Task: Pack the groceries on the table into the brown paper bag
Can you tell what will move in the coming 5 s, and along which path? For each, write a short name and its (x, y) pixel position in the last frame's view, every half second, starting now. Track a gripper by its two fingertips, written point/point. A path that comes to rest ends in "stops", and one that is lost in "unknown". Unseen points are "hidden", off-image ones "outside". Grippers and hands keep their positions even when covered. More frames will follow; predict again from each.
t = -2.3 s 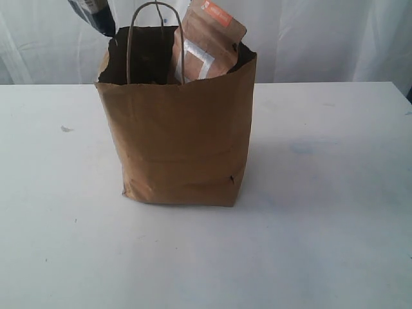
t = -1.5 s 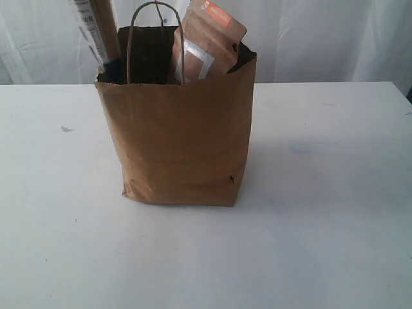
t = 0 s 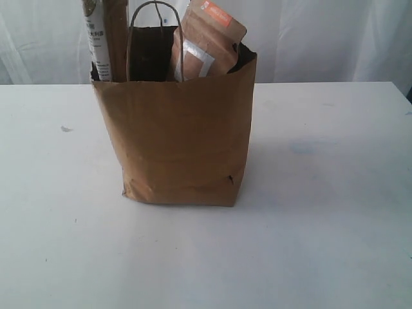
long dark blue spaghetti packet: (107, 31) (112, 48) (116, 59) (118, 66) (119, 67) (119, 67) (124, 72) (138, 82) (152, 93) (153, 94) (158, 111)
robot's left gripper: outside outside (118, 1)/(126, 4) (119, 5)/(127, 8) (119, 6)/(127, 8) (120, 6)/(127, 8) (120, 7)/(128, 9) (148, 28)/(156, 34) (158, 40)/(168, 46) (148, 37)/(173, 43) (143, 5)/(174, 13)

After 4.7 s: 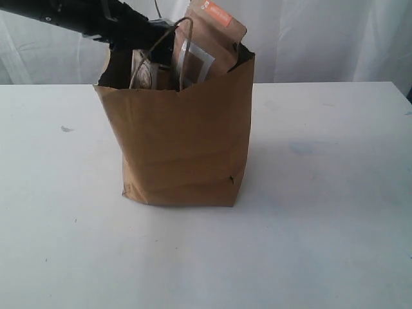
long dark blue spaghetti packet: (153, 95) (161, 122) stops
robot's left gripper: (146, 25)/(173, 34) (143, 4)/(175, 11) outside outside (33, 32)/(36, 32) (0, 144)/(3, 144) (8, 157)/(11, 157) (3, 161)/(5, 161) outside outside outside

